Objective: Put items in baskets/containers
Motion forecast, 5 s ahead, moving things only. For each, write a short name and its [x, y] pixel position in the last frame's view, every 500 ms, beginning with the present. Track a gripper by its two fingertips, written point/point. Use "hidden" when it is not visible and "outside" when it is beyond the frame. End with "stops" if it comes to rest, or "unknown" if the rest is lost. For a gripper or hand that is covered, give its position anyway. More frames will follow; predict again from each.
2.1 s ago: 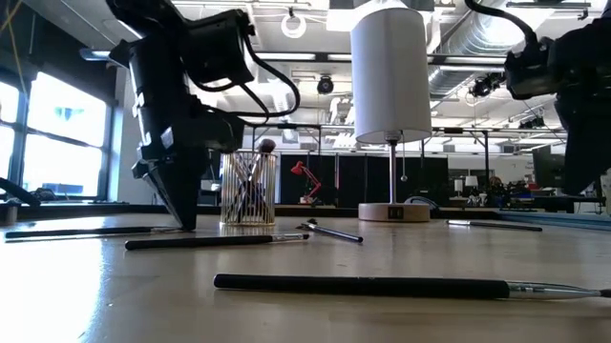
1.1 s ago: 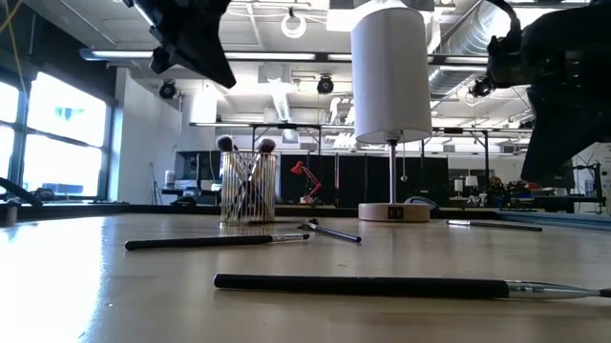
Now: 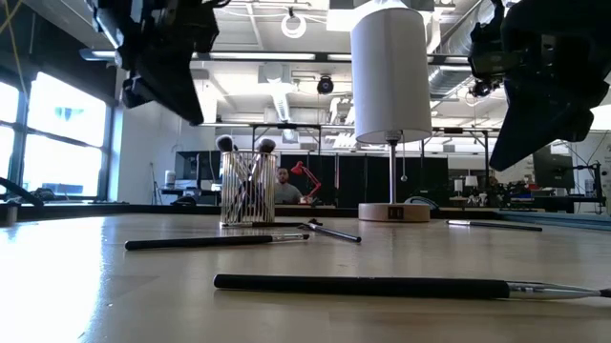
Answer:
small-tipped black makeup brush: [218, 241] [218, 241] [218, 241] [218, 241] [218, 241] [218, 241] [218, 241] [218, 240] [243, 197] [187, 124] [235, 99]
robot's left gripper: [203, 122]/[203, 122] [205, 128]/[205, 128] [300, 107]/[300, 107] [320, 164]/[328, 159] [307, 222]/[318, 220] [305, 222]/[316, 220] [303, 239]/[314, 238] [303, 254]/[304, 254] [328, 190]/[328, 190] [262, 102]/[262, 102] [262, 36]/[262, 36]
robot's right gripper: [494, 166]/[495, 167] [487, 162]/[487, 162] [484, 161]/[484, 161] [497, 168]/[497, 168] [501, 171]/[501, 171] [501, 171]/[501, 171] [502, 171]/[502, 171] [505, 172]/[505, 172] [502, 171]/[502, 171] [499, 170]/[499, 170] [468, 155]/[468, 155]

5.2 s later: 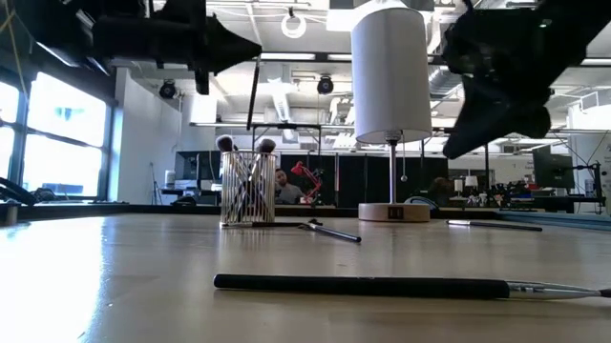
small-tipped black makeup brush: [254, 90] [253, 143] [249, 177] [244, 182] stops
thin black and silver brush: [494, 226] [494, 226] [494, 226] [494, 226] [494, 226] [494, 226] [494, 226] [481, 216] [418, 168] [355, 120] [278, 94]
robot's left gripper: [263, 49]/[263, 49] [268, 103]/[268, 103] [265, 137]/[265, 135] [281, 95]/[280, 86] [240, 92]/[244, 82] [221, 97]/[229, 84] [220, 85]/[230, 70] [218, 83]/[229, 68] [213, 86]/[224, 72] [151, 111]/[160, 104] [126, 143]/[133, 137]
robot's right gripper: [447, 155]/[447, 156] [419, 156]/[420, 156] [416, 161]/[417, 162] [424, 179]/[424, 179] [438, 184]/[442, 184] [449, 194]/[455, 193] [452, 221]/[458, 218] [455, 235]/[456, 234] [456, 217]/[456, 217] [356, 122]/[356, 122] [280, 17]/[280, 17]

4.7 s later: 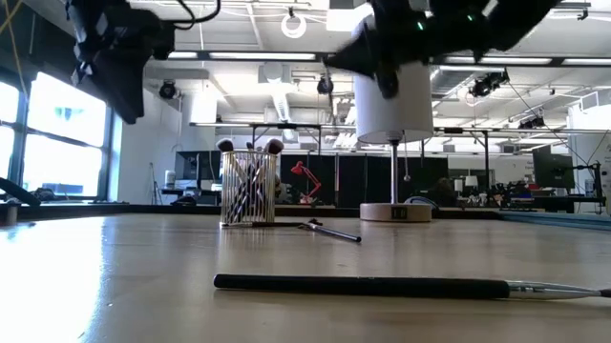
thin black and silver brush: [330, 101] [243, 90] [255, 168] [252, 172] stops
robot's left gripper: [135, 122]/[142, 116] [122, 146]/[127, 140] [126, 146]/[127, 141] [129, 145]/[130, 141] [142, 140]/[148, 133] [146, 140]/[152, 132] [146, 139]/[147, 132] [147, 139]/[146, 132] [150, 138]/[149, 133] [153, 138]/[152, 132] [164, 132]/[164, 126]
robot's right gripper: [325, 63]/[325, 63] [246, 44]/[246, 44] [243, 123]/[243, 123] [267, 104]/[275, 109] [385, 86]/[395, 94] [609, 127]/outside outside outside outside outside [483, 188]/[483, 188]

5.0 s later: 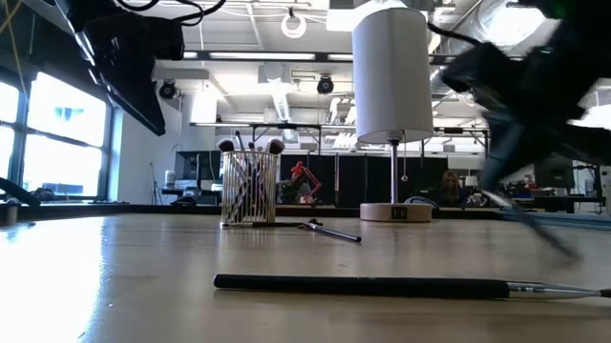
black and silver makeup brush: [530, 223] [437, 227] [381, 230] [382, 230] [381, 225] [379, 214] [377, 203] [311, 134] [257, 113] [244, 147] [244, 173]
robot's left gripper: [164, 132]/[164, 126] [165, 131]/[165, 125] [165, 132]/[165, 125] [165, 132]/[165, 125] [164, 132]/[165, 125] [164, 132]/[165, 125] [163, 132]/[164, 125] [165, 131]/[165, 124] [165, 131]/[165, 124] [173, 127]/[172, 121] [179, 124]/[178, 119]
robot's right gripper: [483, 188]/[483, 188] [368, 106]/[368, 106] [347, 125]/[347, 125] [323, 177]/[325, 178] [334, 207]/[342, 207] [339, 230]/[346, 230] [338, 224]/[338, 224] [280, 121]/[280, 121] [250, 65]/[250, 65] [232, 109]/[234, 110] [253, 84]/[262, 90]

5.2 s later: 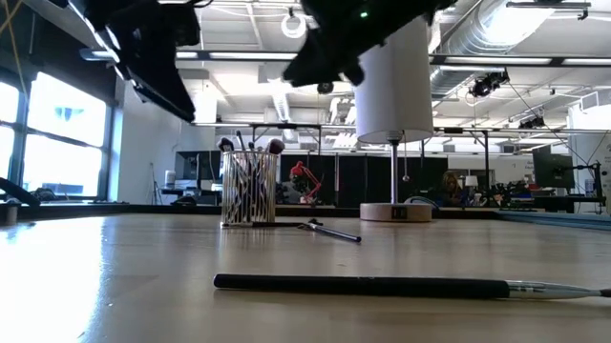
slim black makeup brush: [271, 225] [271, 225] [271, 225] [271, 225] [271, 225] [271, 225] [276, 227] [284, 214] [285, 215] [288, 211] [303, 206]
black eyebrow comb brush: [329, 232] [329, 232] [329, 232] [329, 232] [329, 232] [329, 232] [336, 233] [343, 234] [347, 236] [355, 237] [374, 240]
robot's left gripper: [194, 119]/[194, 112] [203, 170]/[204, 169] [208, 220]/[215, 220] [212, 229]/[216, 230] [218, 235]/[222, 236] [218, 238]/[218, 238] [234, 228]/[234, 228] [245, 205]/[245, 205] [242, 203]/[242, 203] [247, 192]/[247, 192] [255, 184]/[259, 180]
robot's right gripper: [285, 77]/[292, 84] [406, 135]/[409, 137] [437, 164]/[438, 165] [437, 161]/[437, 162] [430, 156]/[430, 157] [429, 155]/[430, 156] [421, 148]/[421, 149] [391, 137]/[391, 137] [320, 181]/[316, 173] [293, 223]/[286, 207] [304, 228]/[303, 227]

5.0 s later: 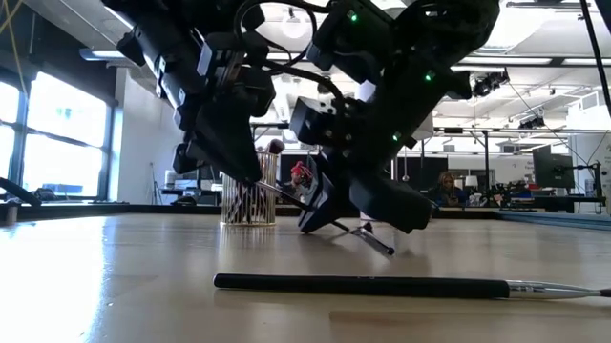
slim black makeup brush: [303, 206] [306, 162] [293, 125] [268, 153] [247, 175] stops
black eyebrow comb brush: [374, 240] [374, 240] [374, 240] [374, 240] [374, 240] [374, 240] [374, 240] [374, 240] [374, 240] [389, 241] [341, 238]
robot's left gripper: [255, 184]/[259, 180] [264, 143]/[273, 119] [192, 108]/[194, 96] [139, 155]/[140, 143] [139, 153]/[139, 141] [142, 146]/[147, 130] [187, 130]/[205, 112] [322, 132]/[344, 123] [353, 192]/[373, 186] [367, 235]/[388, 229] [359, 240]/[361, 239]
robot's right gripper: [304, 228]/[303, 227] [324, 180]/[324, 180] [255, 67]/[256, 67] [241, 102]/[242, 102] [243, 126]/[249, 129] [277, 80]/[283, 85] [428, 134]/[428, 135] [520, 150]/[520, 150] [555, 147]/[555, 148] [573, 147]/[572, 147] [568, 143]/[568, 143]

